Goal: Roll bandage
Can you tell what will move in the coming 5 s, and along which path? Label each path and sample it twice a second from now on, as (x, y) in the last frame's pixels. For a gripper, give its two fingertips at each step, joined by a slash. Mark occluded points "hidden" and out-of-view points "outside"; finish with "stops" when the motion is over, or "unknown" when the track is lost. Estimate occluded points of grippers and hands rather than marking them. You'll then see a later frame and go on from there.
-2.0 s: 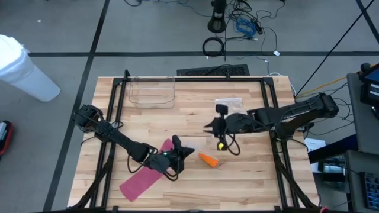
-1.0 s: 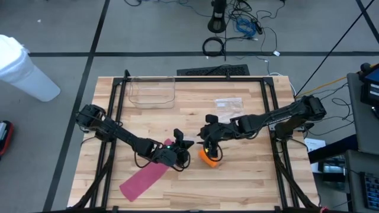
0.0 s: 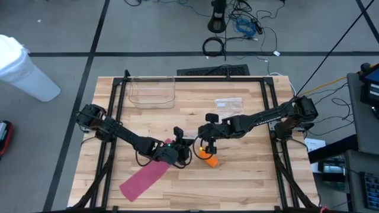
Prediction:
clear zip bag: (194, 137) (195, 129) (197, 123) (198, 121) (199, 121) (199, 121) (199, 125) (197, 129) (196, 133) stops
robot's left gripper: (194, 140)/(194, 140) (193, 140)/(193, 140) (195, 141)/(195, 142) (196, 139)/(197, 145) (195, 131)/(196, 136) (195, 130)/(197, 134) (195, 134)/(195, 135) (195, 134)/(196, 134) (197, 135)/(197, 135) (199, 139)/(200, 139) (199, 135)/(199, 135)
robot's right gripper: (201, 136)/(201, 136) (197, 130)/(197, 130) (200, 129)/(200, 129) (203, 125)/(203, 125) (202, 132)/(202, 132) (200, 134)/(200, 134) (201, 136)/(201, 136) (205, 138)/(205, 133) (202, 141)/(201, 136) (203, 137)/(203, 136) (206, 142)/(206, 142)

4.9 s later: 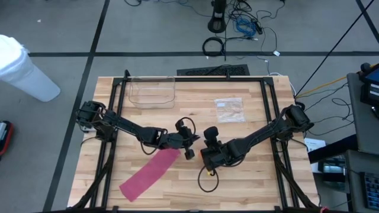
orange toy carrot: (207, 157) (207, 157) (207, 157) (207, 157) (207, 157) (205, 157) (204, 158) (206, 143) (208, 140) (209, 141) (209, 143)
robot's left gripper: (199, 136)/(200, 137) (196, 131)/(196, 131) (195, 131)/(195, 131) (192, 126)/(192, 126) (193, 132)/(193, 132) (194, 133)/(195, 133) (195, 133)/(195, 133) (195, 135)/(196, 135) (199, 138)/(199, 138) stops
robot's right gripper: (205, 141)/(205, 141) (206, 146)/(206, 146) (205, 143)/(206, 139) (209, 154)/(210, 146) (210, 165)/(213, 156) (210, 162)/(213, 153) (210, 161)/(210, 159) (210, 147)/(211, 145) (213, 145)/(214, 143) (215, 147)/(216, 146) (215, 147)/(216, 146)

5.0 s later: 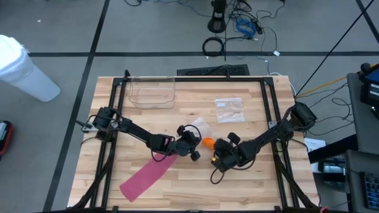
orange toy carrot: (209, 143) (204, 160) (208, 141) (208, 140) (207, 139) (202, 141) (205, 148) (208, 156) (212, 168) (213, 169) (215, 171)
clear zip bag: (200, 133) (201, 133) (201, 132) (197, 137) (194, 139) (191, 146) (193, 150) (195, 157) (199, 166) (199, 168) (201, 169)
robot's left gripper: (201, 139)/(201, 139) (200, 138)/(200, 138) (200, 140)/(200, 140) (204, 143)/(204, 143) (204, 144)/(205, 144) (205, 150)/(205, 151) (205, 157)/(205, 157) (207, 161)/(207, 161) (207, 170)/(207, 171) stops
robot's right gripper: (215, 147)/(216, 146) (211, 163)/(212, 161) (216, 146)/(217, 144) (214, 145)/(216, 144) (212, 144)/(213, 142) (208, 147)/(210, 144) (211, 157)/(214, 151) (208, 159)/(210, 154) (213, 172)/(213, 165) (213, 173)/(213, 166) (221, 172)/(219, 164)

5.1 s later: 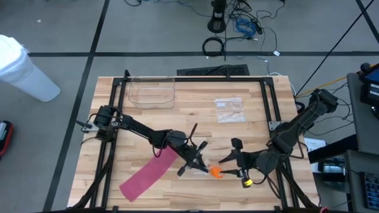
orange toy carrot: (216, 172) (215, 174) (215, 175) (214, 171) (213, 163) (213, 159) (213, 159) (210, 161) (203, 165) (204, 163) (207, 160)
clear zip bag: (202, 169) (204, 169) (204, 169) (204, 167) (204, 162) (203, 159) (203, 160) (201, 163) (198, 167) (201, 163) (205, 158)
robot's left gripper: (208, 172)/(208, 172) (206, 175)/(206, 176) (207, 175)/(206, 176) (208, 172)/(208, 172) (207, 156)/(207, 157) (205, 161)/(205, 161) (206, 161)/(206, 162) (207, 161)/(207, 161) (206, 166)/(206, 166) (204, 166)/(204, 167) (201, 158)/(201, 159)
robot's right gripper: (221, 172)/(219, 164) (231, 183)/(229, 175) (220, 176)/(220, 170) (220, 171)/(220, 171) (225, 161)/(225, 161) (224, 161)/(225, 159) (219, 162)/(220, 156) (215, 157)/(216, 154) (211, 158)/(212, 155) (213, 164)/(214, 161) (220, 168)/(220, 164)

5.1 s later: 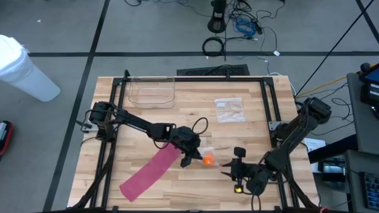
orange toy carrot: (208, 159) (208, 160) (210, 162) (210, 159) (211, 154) (210, 148) (210, 145) (210, 146) (210, 148) stops
clear zip bag: (206, 157) (207, 157) (207, 159) (205, 158) (208, 151) (208, 146) (207, 144) (206, 145) stops
robot's left gripper: (202, 158)/(202, 159) (202, 159)/(202, 160) (204, 161)/(204, 161) (206, 155)/(206, 156) (207, 150)/(206, 154) (200, 143)/(199, 148) (196, 145)/(196, 150) (190, 144)/(190, 149) (191, 141)/(191, 146) (196, 141)/(196, 146) (198, 144)/(197, 146)
robot's right gripper: (221, 171)/(221, 166) (215, 167)/(217, 155) (214, 165)/(215, 161) (214, 163)/(214, 163) (216, 153)/(216, 153) (217, 150)/(217, 150) (218, 145)/(218, 145) (218, 145)/(218, 145) stops

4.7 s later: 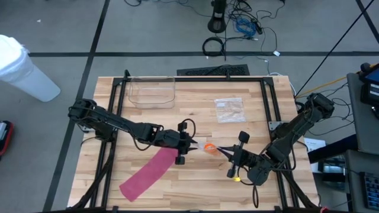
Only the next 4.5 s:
orange toy carrot: (210, 149) (209, 150) (203, 153) (203, 154) (203, 154) (201, 154) (199, 153) stops
clear zip bag: (207, 148) (206, 149) (201, 153) (201, 153) (201, 153) (200, 153) (198, 153) (197, 152) stops
robot's left gripper: (197, 143)/(197, 148) (197, 145)/(197, 146) (193, 148)/(193, 149) (192, 149)/(192, 149) (192, 149)/(192, 150) (193, 148)/(193, 149) (189, 143)/(189, 145) (191, 148)/(191, 150) (190, 149)/(189, 150) (190, 145)/(190, 146)
robot's right gripper: (218, 148)/(218, 148) (217, 152)/(217, 152) (219, 161)/(219, 154) (201, 157)/(200, 144) (197, 151)/(196, 143) (198, 147)/(198, 147) stops

